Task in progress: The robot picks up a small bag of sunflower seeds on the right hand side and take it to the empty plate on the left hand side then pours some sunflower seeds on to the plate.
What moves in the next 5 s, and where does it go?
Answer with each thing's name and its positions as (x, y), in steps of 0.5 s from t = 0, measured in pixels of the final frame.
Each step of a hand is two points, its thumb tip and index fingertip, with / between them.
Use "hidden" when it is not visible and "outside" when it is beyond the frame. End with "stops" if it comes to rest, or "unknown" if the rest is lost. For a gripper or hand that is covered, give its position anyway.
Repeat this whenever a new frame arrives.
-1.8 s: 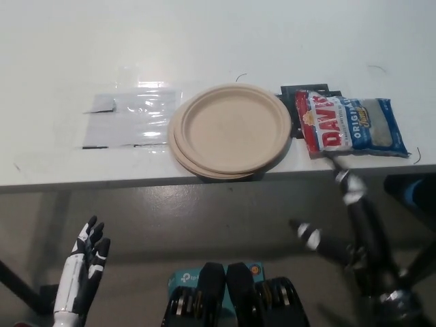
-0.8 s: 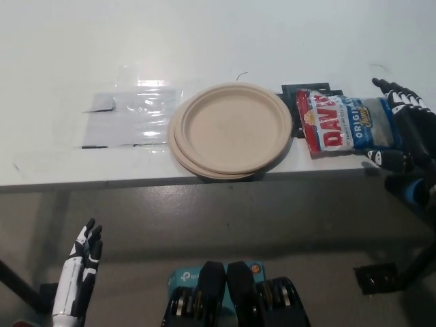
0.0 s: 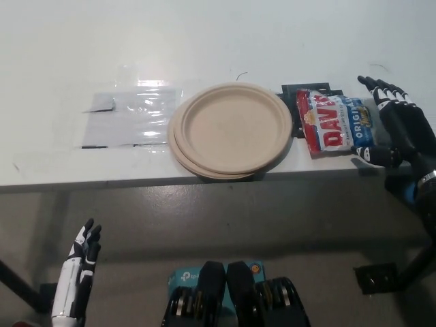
left robot hand: (96, 244)/(91, 220) (94, 241)/(89, 217) (91, 239)/(84, 215) (90, 239)/(84, 214) (89, 238)/(82, 214) (91, 239)/(81, 214) stops
right robot hand: (352, 149)/(359, 78) (353, 144)/(358, 73) (352, 146)/(357, 78) (355, 154)/(357, 83) (364, 162)/(364, 88) (371, 174)/(372, 101) (370, 169)/(372, 97) (365, 157)/(369, 85) stops

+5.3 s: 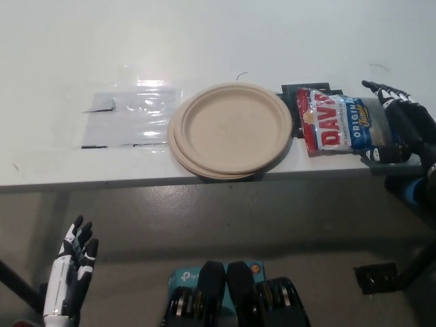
red and blue sunflower seed bag: (350, 123) (350, 123) (346, 119) (354, 102) (355, 105) (342, 107) (324, 95) (329, 96) (315, 91) (305, 90) (298, 93)
left robot hand: (95, 240)/(80, 217) (93, 240)/(80, 217) (92, 240)/(80, 217) (72, 242)/(74, 219) (66, 242)/(71, 219) (65, 242)/(70, 219) (63, 241)/(70, 218) (63, 241)/(69, 217) (63, 239)/(69, 216) (62, 237)/(67, 214) (61, 234)/(67, 211)
right robot hand: (362, 154)/(363, 82) (360, 160)/(360, 88) (337, 146)/(356, 95) (349, 118)/(362, 87) (347, 114)/(359, 87) (334, 111)/(343, 87) (321, 103)/(322, 69) (325, 100)/(319, 70) (316, 92)/(303, 63) (307, 92)/(293, 66) (298, 93)/(284, 74)

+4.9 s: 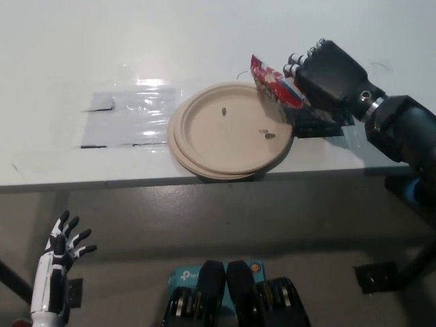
red and blue sunflower seed bag: (300, 93) (291, 95) (284, 91) (279, 90) (276, 96) (279, 95) (284, 72) (302, 89) (287, 109) (282, 113) (293, 95)
left robot hand: (61, 235)/(67, 212) (61, 230)/(66, 206) (61, 229)/(66, 204) (60, 228)/(65, 204) (59, 228)/(65, 204) (59, 228)/(64, 204) (58, 230)/(63, 205) (58, 230)/(63, 205) (57, 227)/(63, 202) stops
right robot hand: (300, 93)/(285, 72) (290, 95)/(276, 80) (284, 91)/(270, 76) (278, 91)/(265, 77) (274, 99)/(261, 89) (275, 99)/(262, 89) (283, 72)/(271, 56) (301, 92)/(291, 76) (281, 122)/(268, 110) (274, 128)/(261, 116) (292, 98)/(281, 76)

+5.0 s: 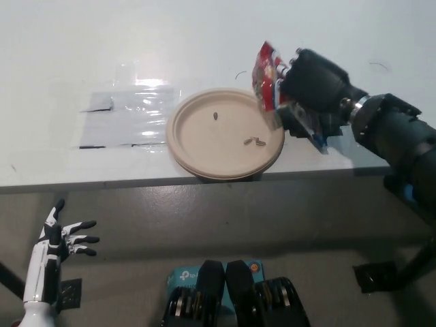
red and blue sunflower seed bag: (293, 95) (300, 95) (303, 96) (315, 89) (305, 97) (297, 105) (295, 104) stops
left robot hand: (56, 226)/(62, 201) (54, 230)/(59, 205) (48, 230)/(53, 205) (47, 232)/(53, 207) (48, 232)/(52, 208) (48, 233)/(53, 208) (50, 234)/(55, 211) (50, 233)/(55, 210) (51, 229)/(56, 206) (59, 216)/(66, 193) (80, 189)/(90, 167)
right robot hand: (292, 98)/(281, 76) (299, 101)/(290, 81) (302, 102)/(294, 82) (316, 95)/(307, 74) (309, 103)/(297, 73) (300, 121)/(285, 81) (290, 123)/(286, 80) (293, 110)/(295, 72) (311, 80)/(315, 41) (316, 105)/(325, 44) (300, 205)/(316, 125)

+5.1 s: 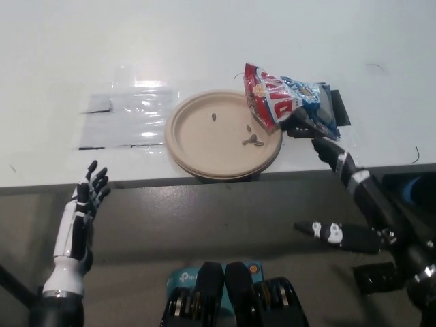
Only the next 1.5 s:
left robot hand: (84, 184)/(95, 162) (91, 221)/(106, 199) (86, 236)/(102, 209) (81, 241)/(98, 214)
right robot hand: (296, 225)/(314, 141) (290, 250)/(318, 178) (286, 256)/(320, 190) (279, 263)/(309, 196)

